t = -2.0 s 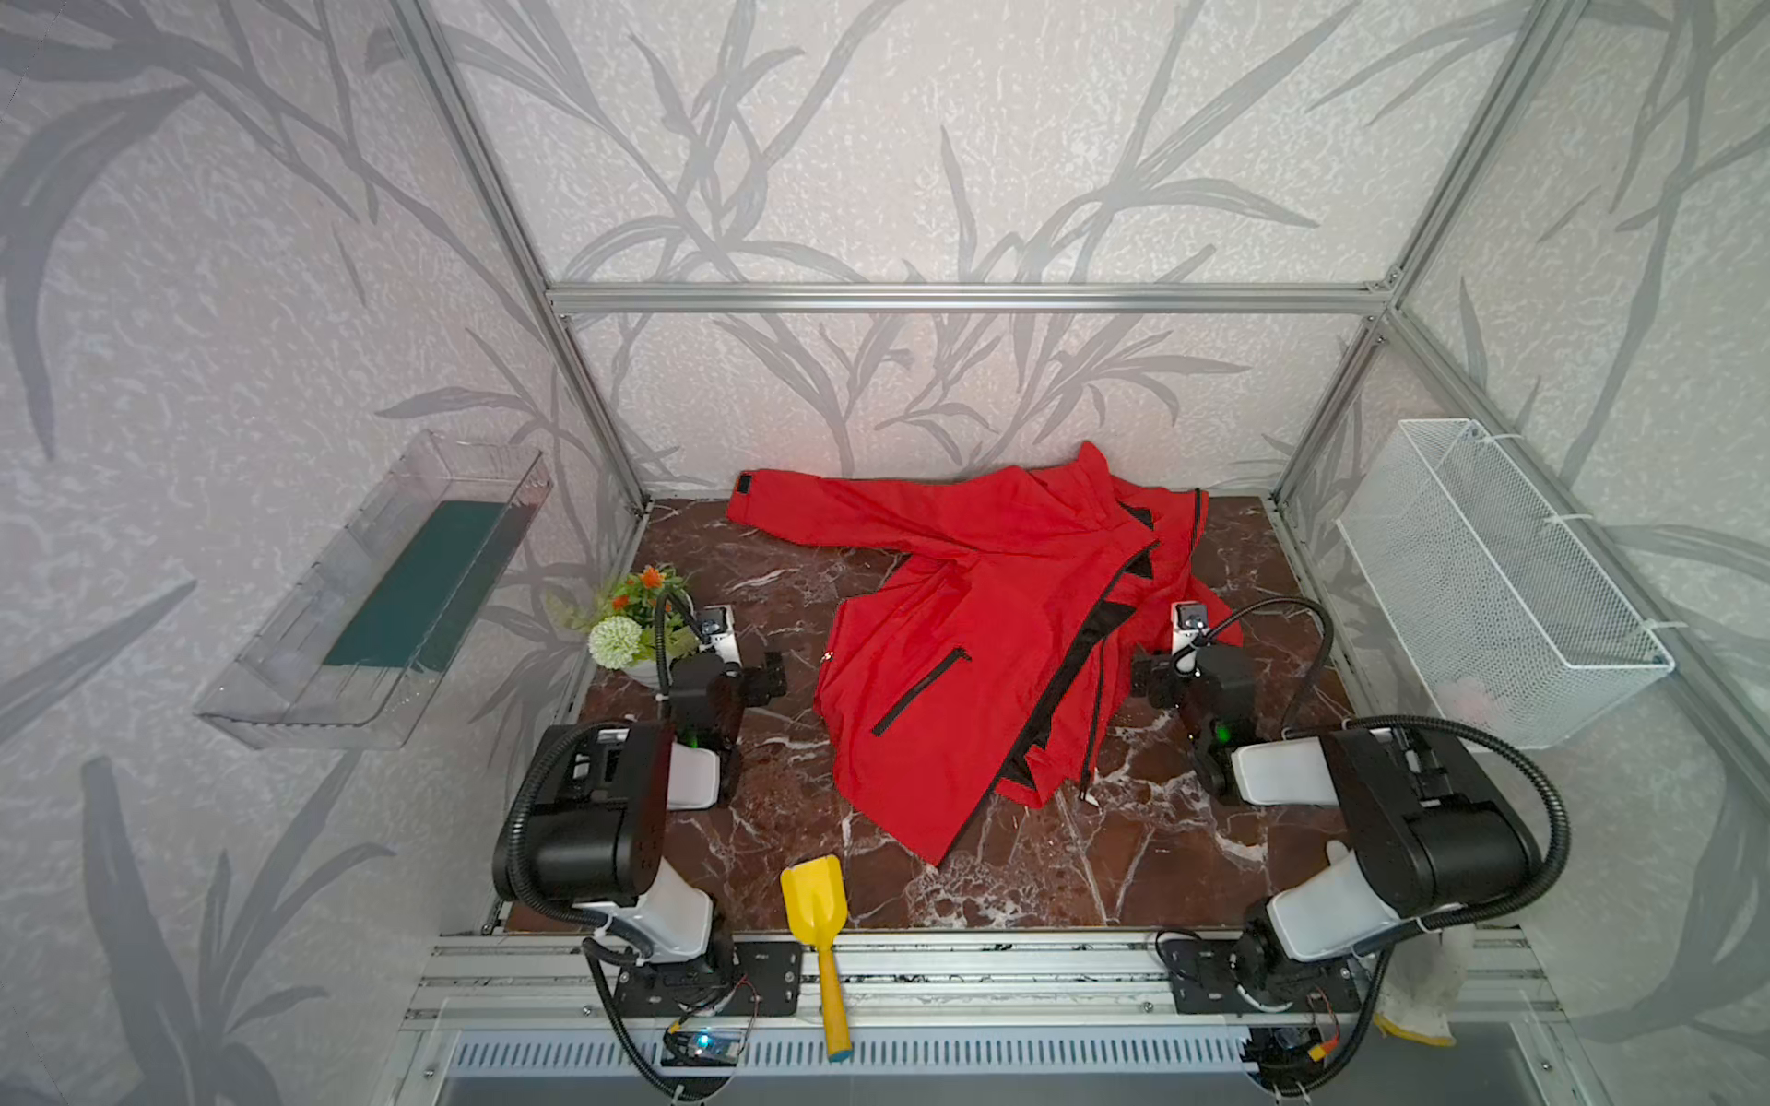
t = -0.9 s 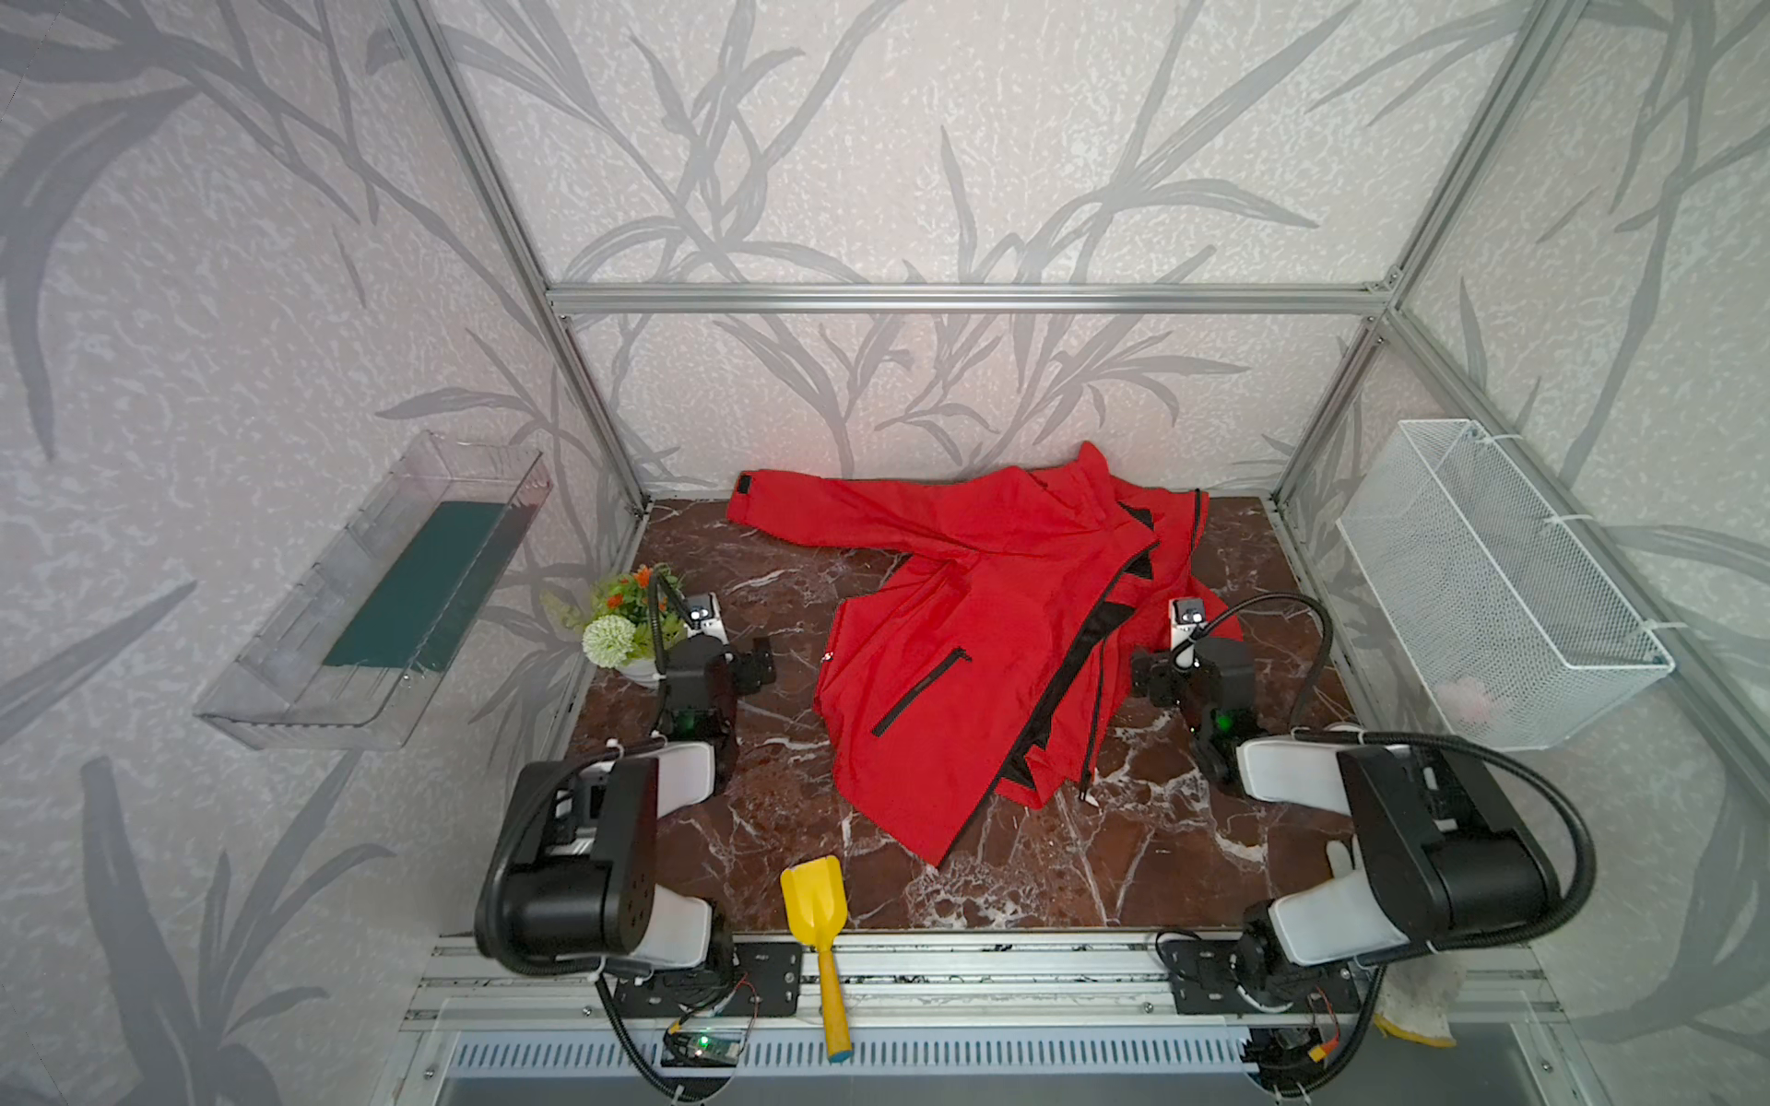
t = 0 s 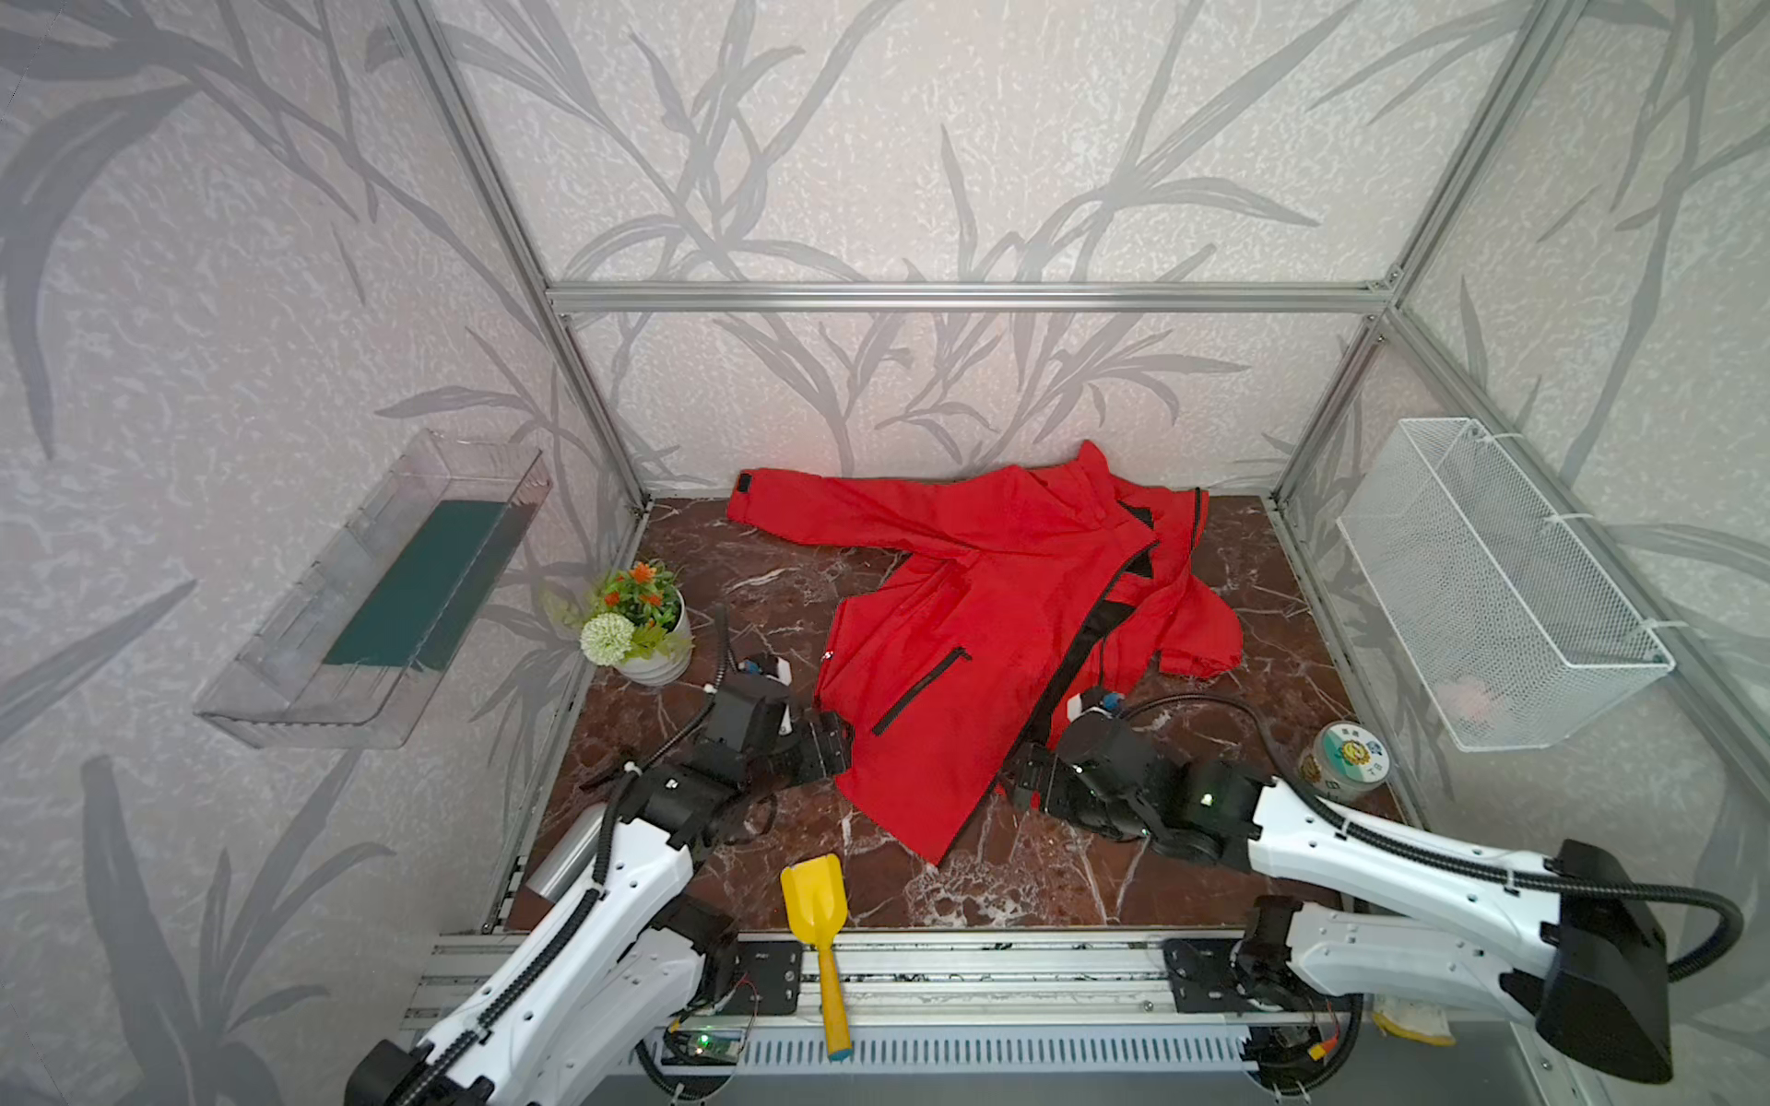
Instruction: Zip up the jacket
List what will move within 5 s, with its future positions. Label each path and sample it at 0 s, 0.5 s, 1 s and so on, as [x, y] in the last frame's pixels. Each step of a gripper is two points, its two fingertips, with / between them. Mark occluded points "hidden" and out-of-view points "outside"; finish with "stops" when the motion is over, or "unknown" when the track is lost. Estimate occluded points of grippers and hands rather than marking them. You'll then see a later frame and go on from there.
left gripper: [849, 763]/[841, 724] [885, 791]/[868, 758] [893, 791]/[877, 758] [895, 778]/[881, 749] [896, 774]/[882, 746] [896, 771]/[880, 744] [899, 769]/[882, 746] [896, 769]/[887, 757] stops
right gripper: [1001, 788]/[1021, 749] [962, 791]/[990, 758] [962, 791]/[990, 760] [949, 802]/[981, 769] [936, 797]/[972, 765] [926, 788]/[965, 763] [934, 788]/[970, 766] [940, 791]/[973, 771] [947, 796]/[972, 782] [957, 803]/[968, 793] [962, 799]/[967, 791]

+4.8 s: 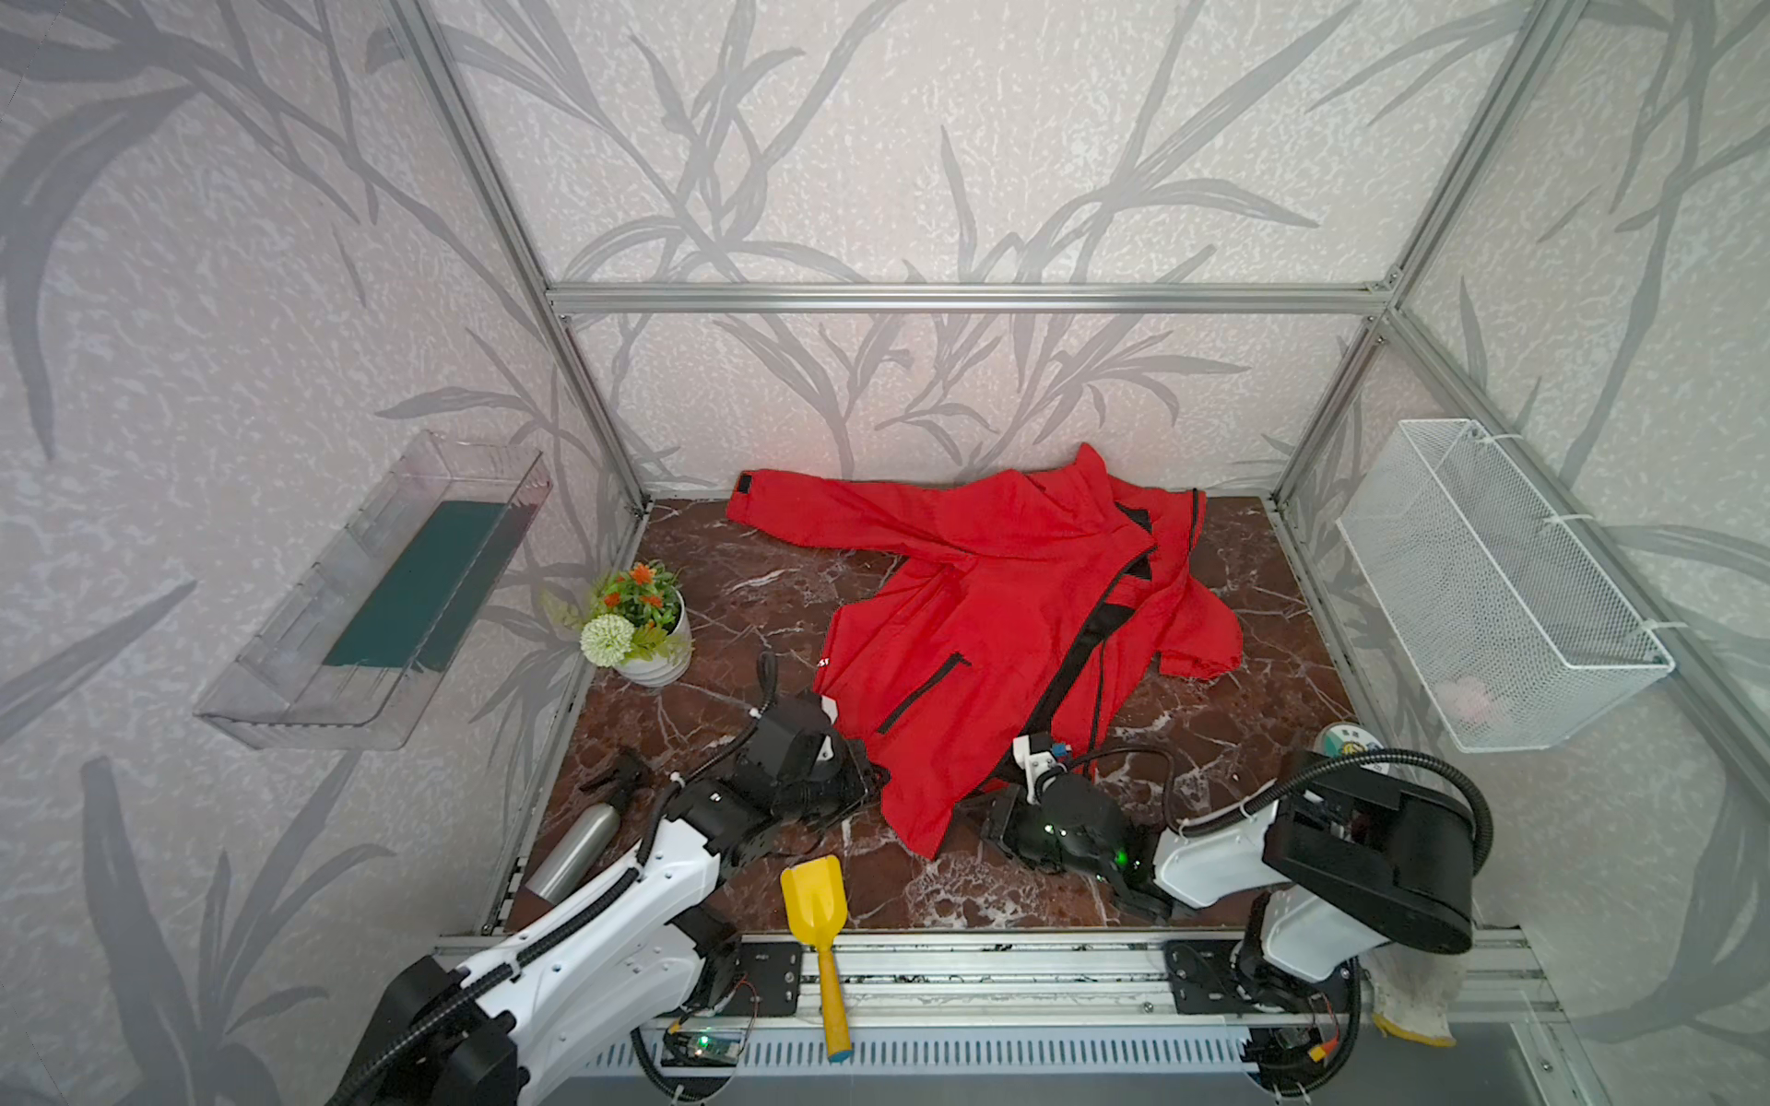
right gripper: [962, 805]/[968, 796] [961, 789]/[966, 781] [960, 774]/[965, 765] [962, 765]/[967, 757] [964, 765]/[970, 757] [961, 766]/[967, 758] [965, 772]/[973, 760] [966, 786]/[970, 766] [967, 805]/[966, 781] [954, 814]/[953, 791] [949, 806]/[951, 794]

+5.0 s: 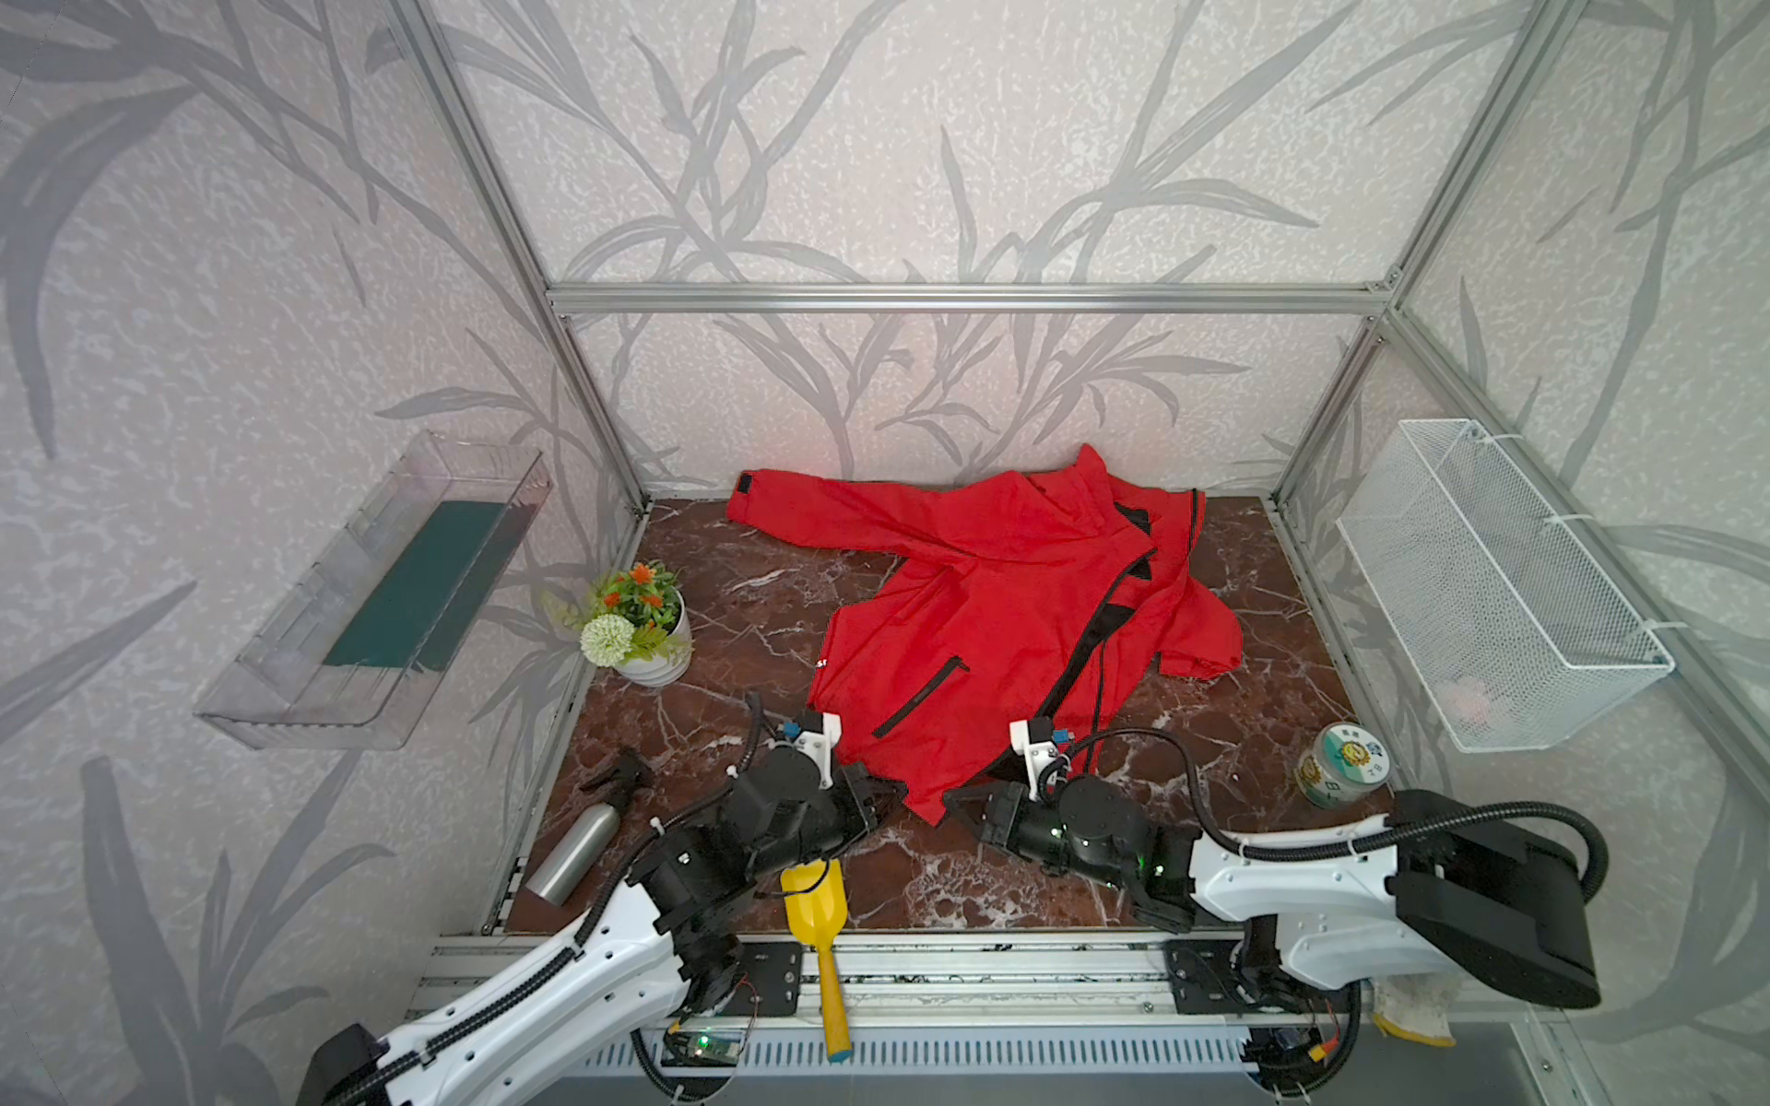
right gripper: [949, 805]/[951, 794] [954, 798]/[958, 788] [949, 790]/[954, 782] [935, 780]/[940, 772] [926, 779]/[929, 771] [924, 780]/[926, 771] [922, 778]/[925, 770] [922, 778]/[925, 769] [917, 781]/[920, 770] [914, 786]/[917, 770] [943, 776]/[941, 749]

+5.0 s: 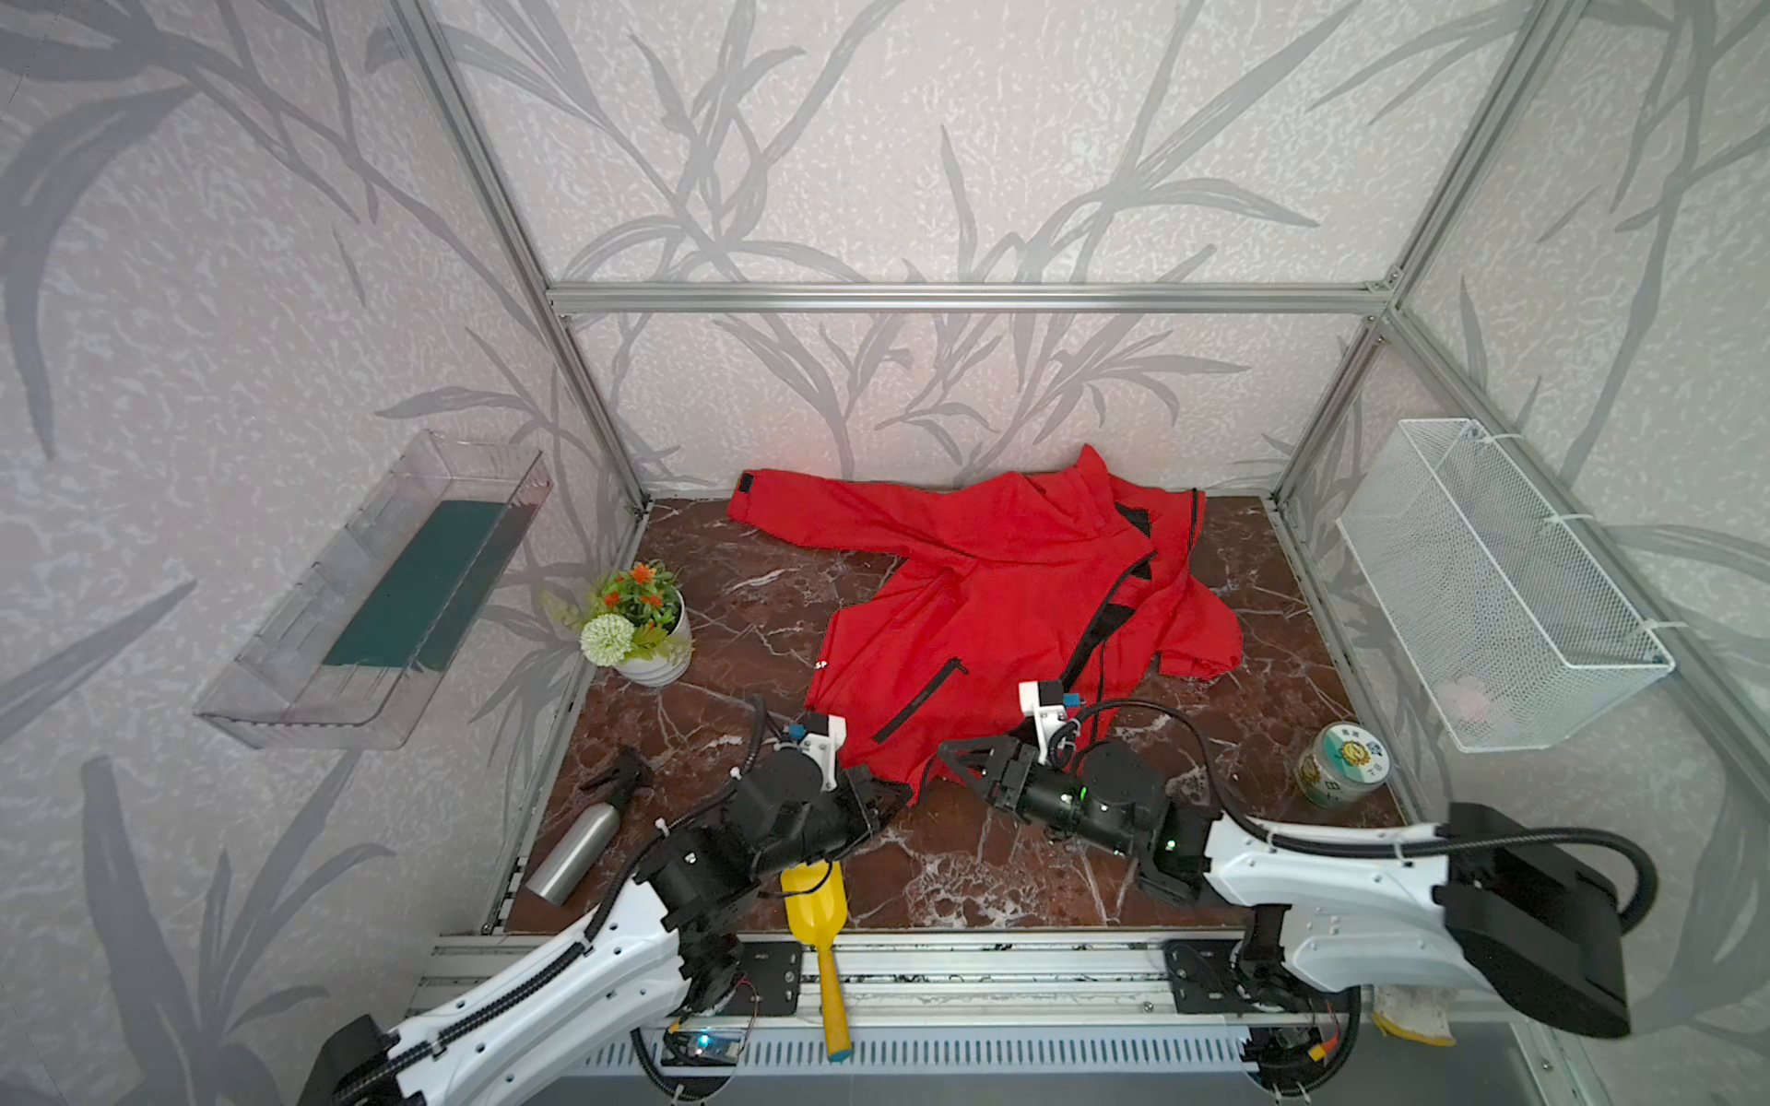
right gripper: [946, 774]/[943, 747] [1107, 782]/[1106, 747] [1116, 787]/[1131, 751] [1108, 757]/[1127, 721] [1102, 736]/[1128, 705] [1090, 719]/[1115, 693] [1081, 717]/[1105, 695] [1074, 719]/[1096, 699] [1066, 717]/[1084, 704] [1060, 723]/[1069, 712] [1058, 723]/[1065, 713]

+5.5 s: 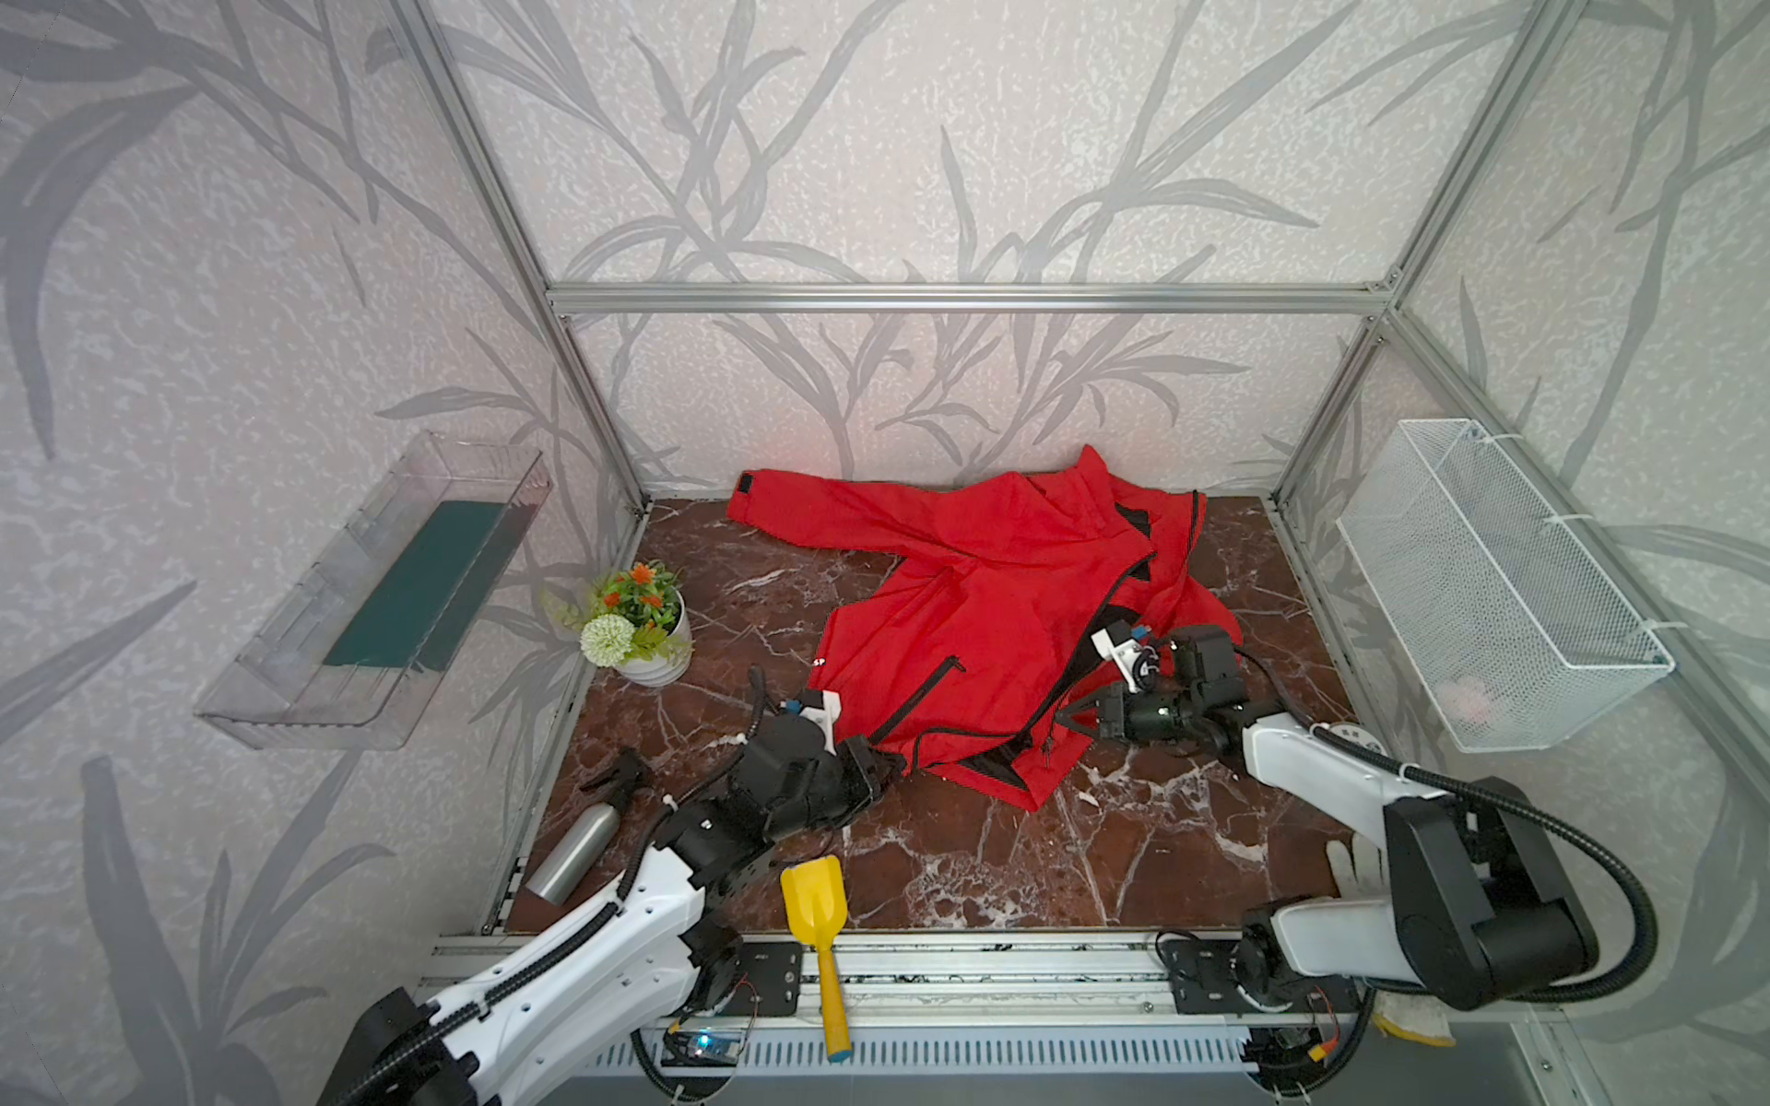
left gripper: [902, 763]/[899, 755] [895, 707]/[893, 698] [886, 690]/[883, 681] [874, 712]/[871, 704] [871, 736]/[868, 728] [868, 760]/[866, 752] [868, 768]/[866, 760] [871, 773]/[869, 765] stops
right gripper: [1057, 722]/[1062, 713] [1093, 712]/[1098, 704] [1140, 691]/[1144, 683] [1106, 693]/[1108, 685] [1053, 717]/[1056, 709] [1001, 741]/[1004, 733] [995, 749]/[998, 741] [997, 754]/[1000, 745] stops

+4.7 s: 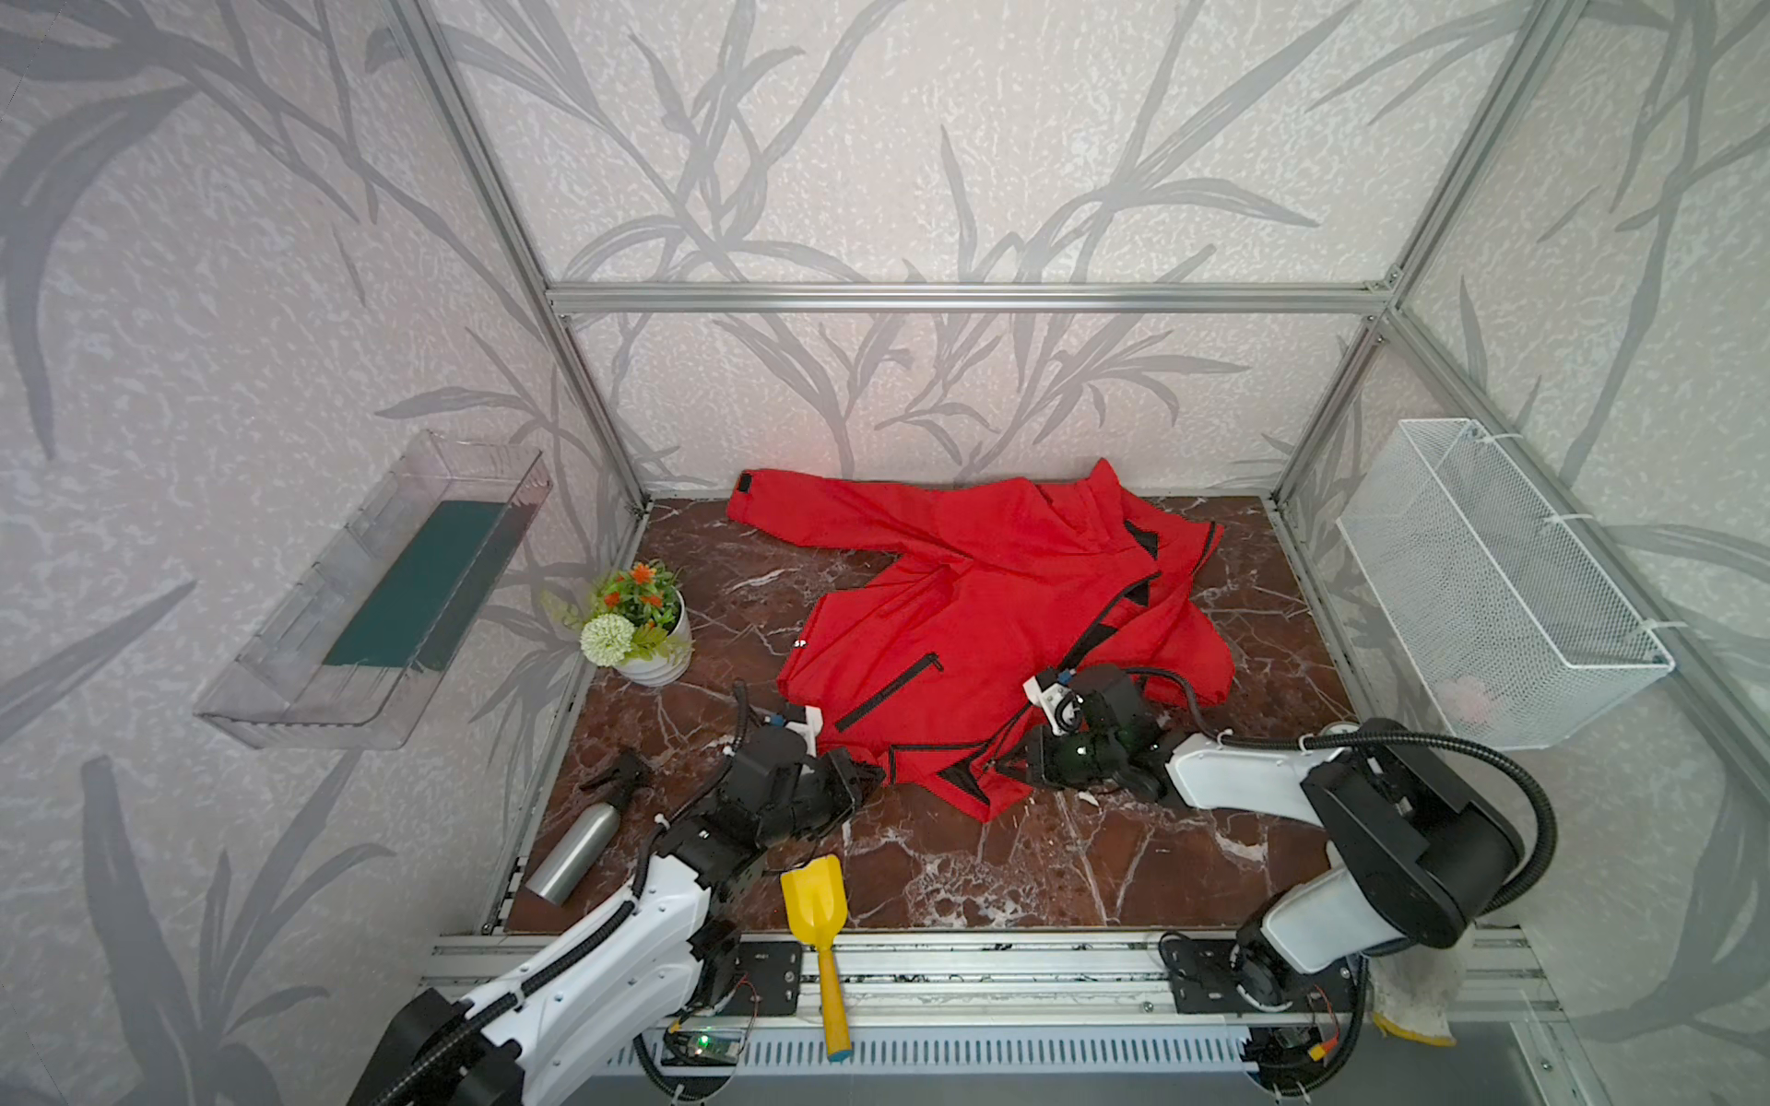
red jacket: [993, 617] [993, 617] [993, 617] [993, 617] [1006, 614] [1021, 611] [1029, 626] [1032, 633] stops
left gripper: [882, 777]/[880, 769] [885, 780]/[882, 771] [890, 779]/[888, 770] [893, 775]/[890, 767] [910, 767]/[907, 758] [929, 758]/[926, 749] stops
right gripper: [993, 766]/[996, 758] [993, 766]/[996, 758] [997, 766]/[999, 758] [984, 759]/[987, 751] [1068, 755]/[1072, 747] [1167, 752]/[1173, 744] [1148, 785]/[1154, 777] [1137, 803]/[1145, 792] [1143, 805]/[1162, 781] [1151, 790]/[1177, 758] [1161, 771]/[1189, 738]

